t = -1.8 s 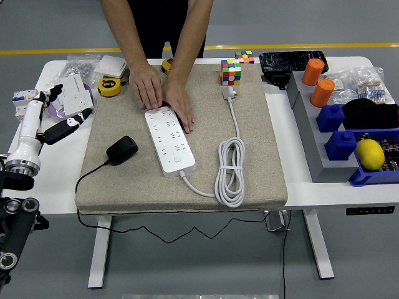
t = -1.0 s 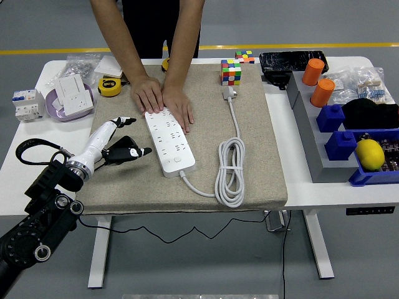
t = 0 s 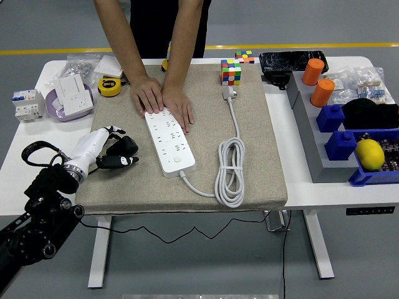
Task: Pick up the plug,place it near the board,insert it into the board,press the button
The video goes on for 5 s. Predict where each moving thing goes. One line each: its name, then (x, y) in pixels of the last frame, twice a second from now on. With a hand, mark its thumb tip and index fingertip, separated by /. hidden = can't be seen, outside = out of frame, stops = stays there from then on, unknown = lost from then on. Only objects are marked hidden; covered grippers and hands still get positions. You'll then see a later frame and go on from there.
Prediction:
black power adapter plug: (122, 150) (122, 150) (122, 150) (121, 148) (132, 135) (144, 129) (150, 134) (148, 137) stops
white and black robot hand: (138, 159)/(125, 132) (135, 156)/(122, 139) (134, 154)/(121, 138) (130, 156)/(118, 139) (140, 144)/(130, 124) (150, 138)/(142, 117) (155, 144)/(149, 123) (154, 147)/(148, 125) (154, 148)/(149, 127) (155, 149)/(150, 128) (155, 148)/(152, 124)

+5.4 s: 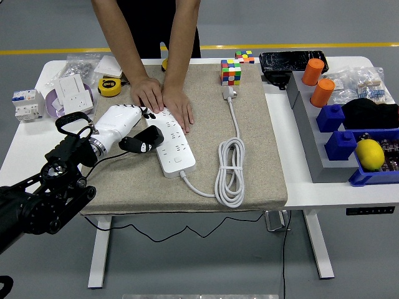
white and black robot hand: (154, 146)/(155, 118) (165, 129)/(152, 92) (171, 136)/(156, 109) (174, 152)/(161, 124) (179, 152)/(166, 126) (178, 149)/(165, 124) (175, 144)/(161, 117) (174, 150)/(160, 123) (177, 156)/(164, 130) (180, 154)/(167, 129) (181, 155)/(168, 129)

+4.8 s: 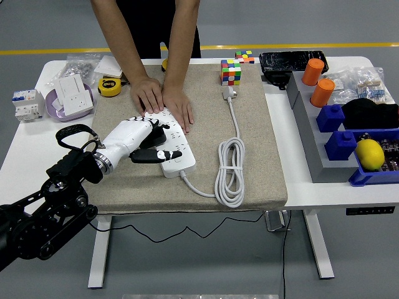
white and black robot hand: (181, 153)/(168, 127) (182, 153)/(170, 126) (190, 137)/(179, 110) (181, 144)/(177, 126) (173, 153)/(178, 142) (165, 161)/(173, 153) (163, 168)/(170, 155) (168, 172)/(176, 155) (169, 175)/(178, 159) stops

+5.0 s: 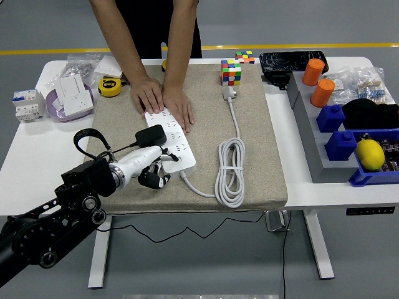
white and black robot hand: (169, 176)/(178, 160) (171, 167)/(179, 150) (157, 104)/(156, 87) (138, 82)/(123, 62) (153, 109)/(134, 75) (173, 141)/(165, 98) (175, 155)/(174, 123) (172, 172)/(181, 159) (170, 171)/(179, 158) (169, 174)/(180, 160) (179, 142)/(188, 128)

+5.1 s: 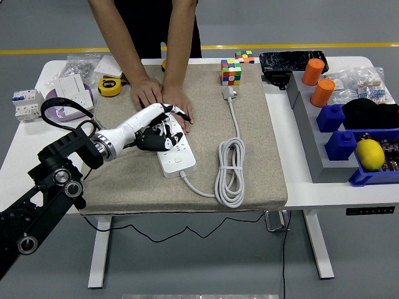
black power adapter plug: (150, 137) (150, 137) (150, 137) (150, 137) (150, 137) (150, 137) (150, 137) (150, 137) (149, 136) (141, 122) (116, 124)
white and black robot hand: (181, 134)/(190, 120) (164, 115)/(151, 83) (161, 123)/(146, 86) (159, 131)/(151, 94) (159, 144)/(152, 107) (164, 149)/(158, 117) (166, 147)/(159, 122) (162, 144)/(153, 125) (160, 143)/(151, 125) (152, 128)/(140, 109) (126, 131)/(115, 113)

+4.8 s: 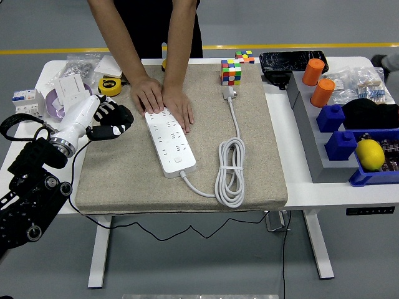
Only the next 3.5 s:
black power adapter plug: (118, 119) (111, 135) (115, 144) (116, 153) stops
white and black robot hand: (129, 126)/(117, 107) (122, 140)/(111, 123) (126, 150)/(116, 131) (131, 157)/(120, 131) (111, 93)/(93, 74) (19, 97)/(23, 58) (1, 115)/(10, 72) (1, 117)/(14, 77)
human hand on the left: (161, 91)/(162, 109) (161, 91)/(161, 109) (161, 91)/(162, 109) (160, 91)/(162, 110) (165, 82)/(163, 99) outside outside outside
human hand on the right: (163, 104)/(184, 128) (163, 104)/(184, 128) (163, 103)/(184, 126) (162, 92)/(188, 107) outside outside outside outside

